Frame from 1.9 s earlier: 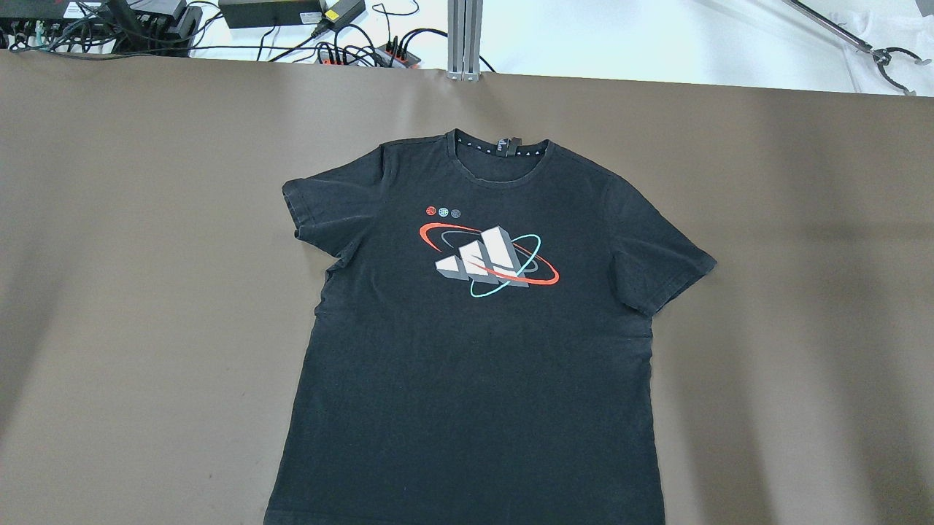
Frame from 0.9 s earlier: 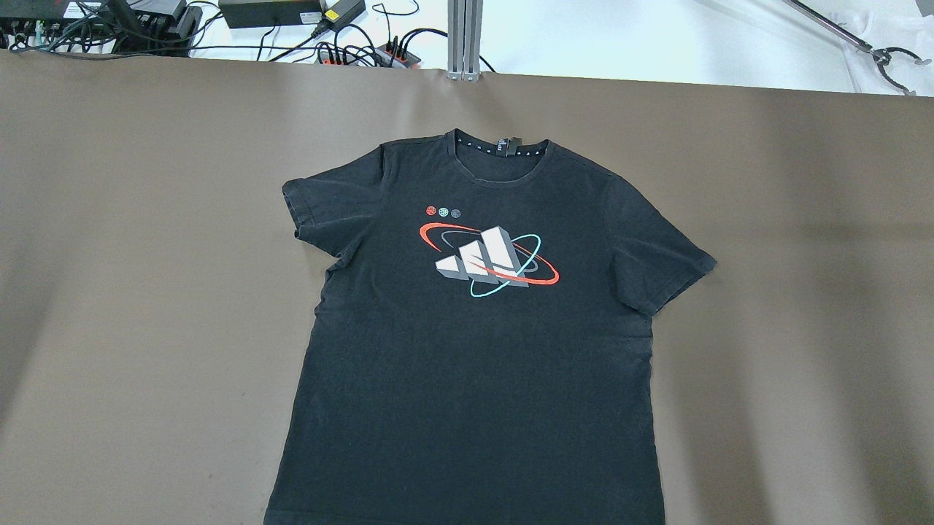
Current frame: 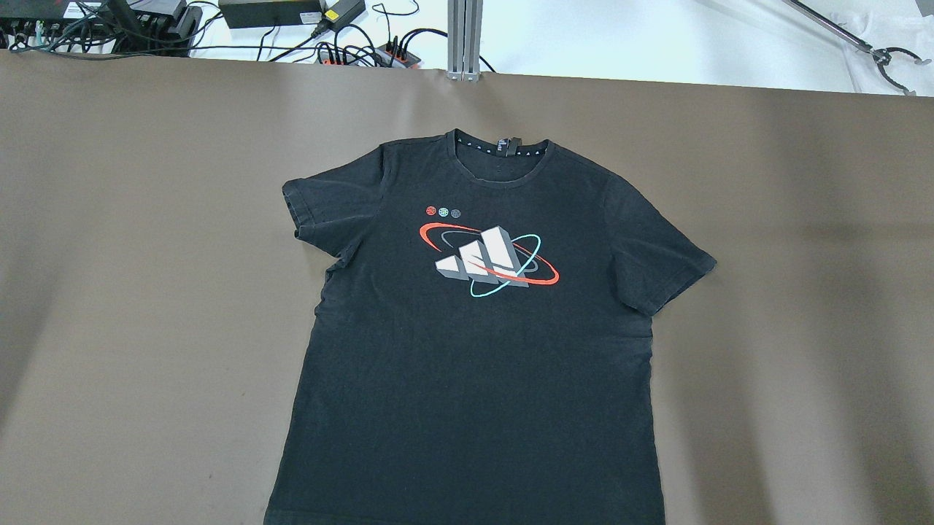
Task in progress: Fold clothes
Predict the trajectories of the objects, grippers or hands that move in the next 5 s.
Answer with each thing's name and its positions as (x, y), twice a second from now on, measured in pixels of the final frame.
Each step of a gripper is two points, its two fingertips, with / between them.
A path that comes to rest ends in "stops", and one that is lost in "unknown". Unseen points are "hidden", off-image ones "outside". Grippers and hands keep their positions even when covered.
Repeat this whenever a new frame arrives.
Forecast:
robot's left gripper: outside outside outside outside (8, 54)/(60, 85) (197, 97)/(238, 117) (266, 142)/(304, 157) (273, 169)/(307, 183) (286, 190)/(309, 200) (287, 197)/(300, 203) (295, 187)/(299, 189)
robot's right gripper: outside outside outside outside (910, 188)/outside (758, 191)/(810, 180) (716, 193)/(765, 182) stops

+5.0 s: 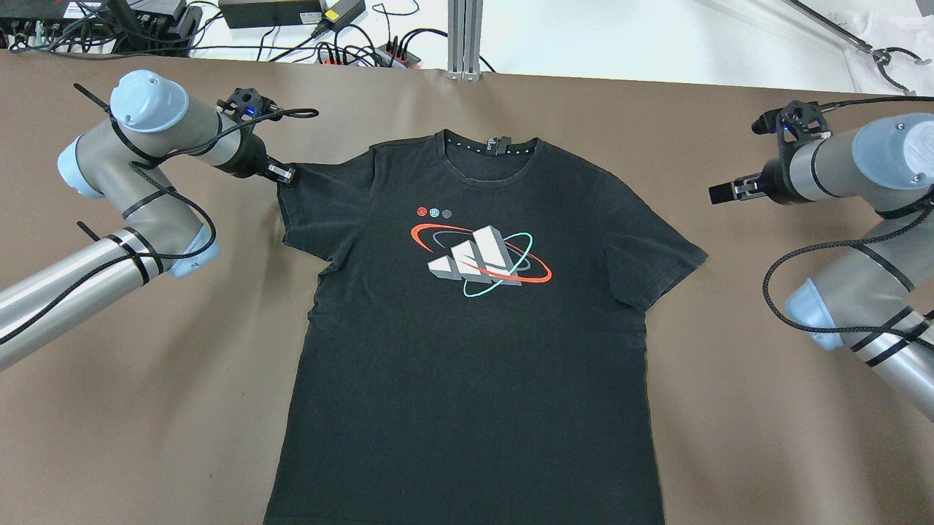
robot's left gripper: (295, 188)/(299, 189) (300, 175)/(304, 176) (366, 199)/(370, 199) (432, 228)/(437, 228) (424, 223)/(447, 224) (414, 204)/(462, 204) (414, 204)/(463, 204) (413, 205)/(462, 205) (411, 204)/(459, 204) stops
robot's right gripper: (714, 197)/(763, 186) (713, 196)/(762, 185) (713, 195)/(762, 185) (713, 197)/(762, 187) (709, 198)/(757, 188) (650, 188)/(697, 187) (671, 211)/(711, 223) (691, 238)/(727, 245) (685, 245)/(715, 248) (692, 258)/(719, 260) (691, 255)/(704, 257)

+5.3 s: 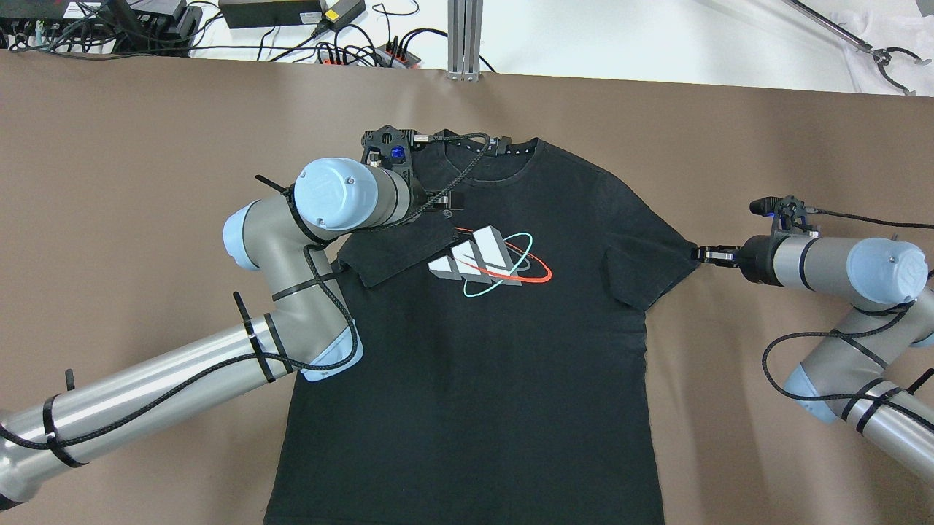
robot's left gripper: (407, 206)/(455, 206) (401, 201)/(450, 203) (393, 200)/(441, 201) (392, 198)/(440, 199) (393, 197)/(441, 198) (395, 196)/(443, 197) (394, 197)/(442, 198) (394, 196)/(442, 197) (400, 189)/(448, 190) (404, 180)/(454, 180) (407, 177)/(458, 178)
robot's right gripper: (694, 253)/(695, 253) (656, 220)/(657, 221) (526, 218)/(527, 218) (529, 223)/(530, 223) (583, 206)/(584, 206) (596, 207)/(597, 207) (596, 208)/(597, 208) (587, 208)/(602, 206) (571, 197)/(617, 189) (582, 182)/(628, 176) (591, 176)/(638, 169)

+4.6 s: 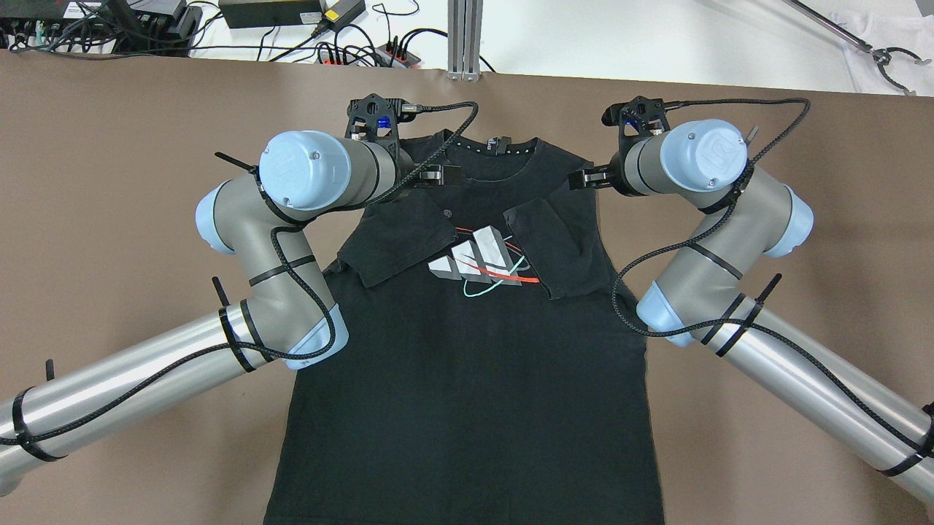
robot's left gripper: (405, 179)/(455, 180) (408, 177)/(458, 177) (407, 176)/(457, 177) (409, 174)/(459, 175) (409, 172)/(460, 173) (409, 172)/(460, 173) (410, 173)/(460, 173) (409, 173)/(460, 173) (410, 173)/(461, 172) (396, 178)/(447, 178) (345, 206)/(395, 201)
robot's right gripper: (586, 180)/(633, 174) (591, 175)/(638, 169) (601, 179)/(647, 170) (628, 176)/(675, 169) (652, 172)/(700, 167) (675, 183)/(723, 176) (698, 186)/(746, 176) (672, 188)/(717, 171) (662, 188)/(706, 170) (663, 193)/(708, 177) (676, 226)/(724, 231)

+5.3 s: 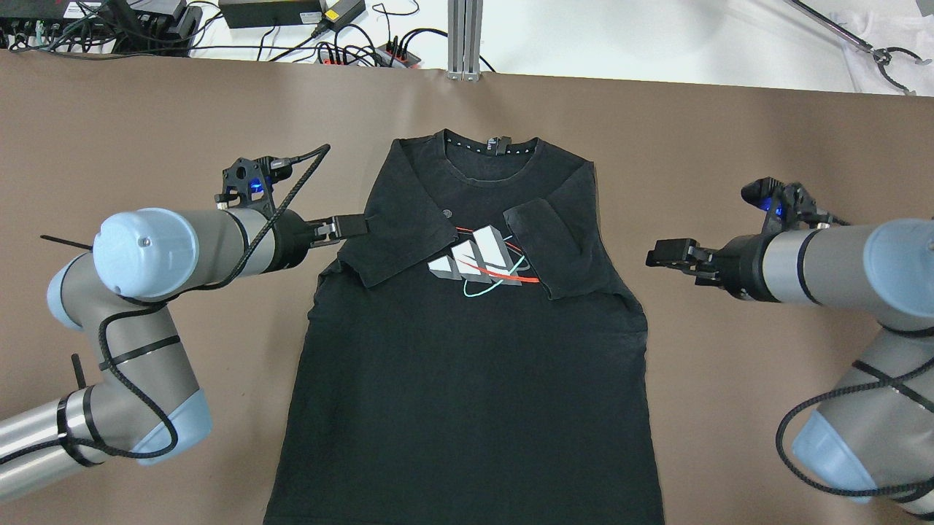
robot's left gripper: (319, 250)/(366, 237) (320, 330)/(365, 312) (309, 418)/(355, 398) (275, 483)/(322, 464) (259, 515)/(308, 497) outside/(308, 518) outside/(296, 521) outside outside outside outside
robot's right gripper: (645, 264)/(691, 283) (608, 319)/(651, 346) (619, 410)/(660, 436) (640, 437)/(680, 463) (637, 445)/(678, 470) (636, 449)/(677, 474) (635, 449)/(677, 475) (635, 449)/(676, 475) (625, 449)/(666, 475) (649, 467)/(693, 491) outside

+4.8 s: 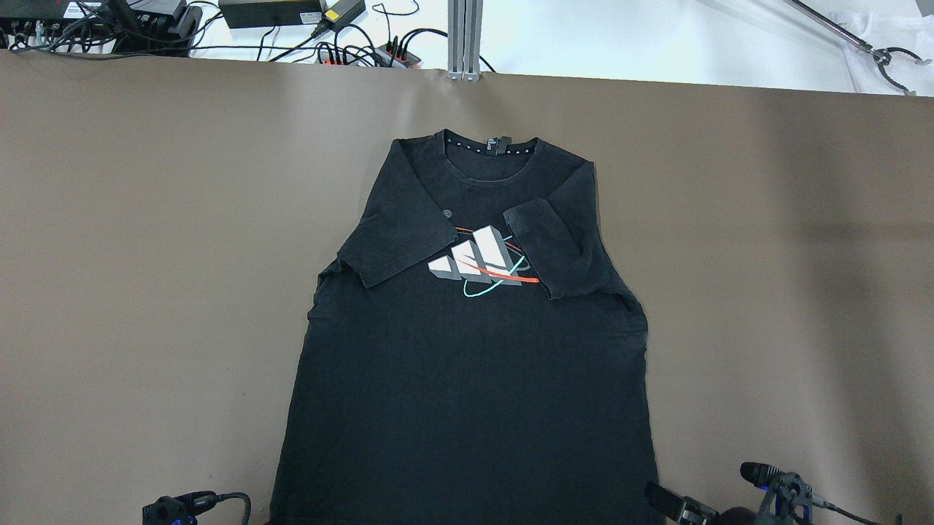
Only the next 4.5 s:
black printed t-shirt: (474, 344) (474, 344) (474, 344) (474, 344) (474, 344) (474, 344) (477, 333) (480, 317) (481, 304) (475, 324)
robot's left gripper: outside outside outside outside outside (285, 524)/(286, 523) (289, 474)/(291, 474) (310, 376)/(311, 375) (294, 325)/(296, 325) (261, 450)/(263, 450)
robot's right gripper: (652, 499)/(697, 520) outside outside outside outside outside (650, 523)/(652, 524) (633, 443)/(634, 443) (623, 385)/(625, 385) outside

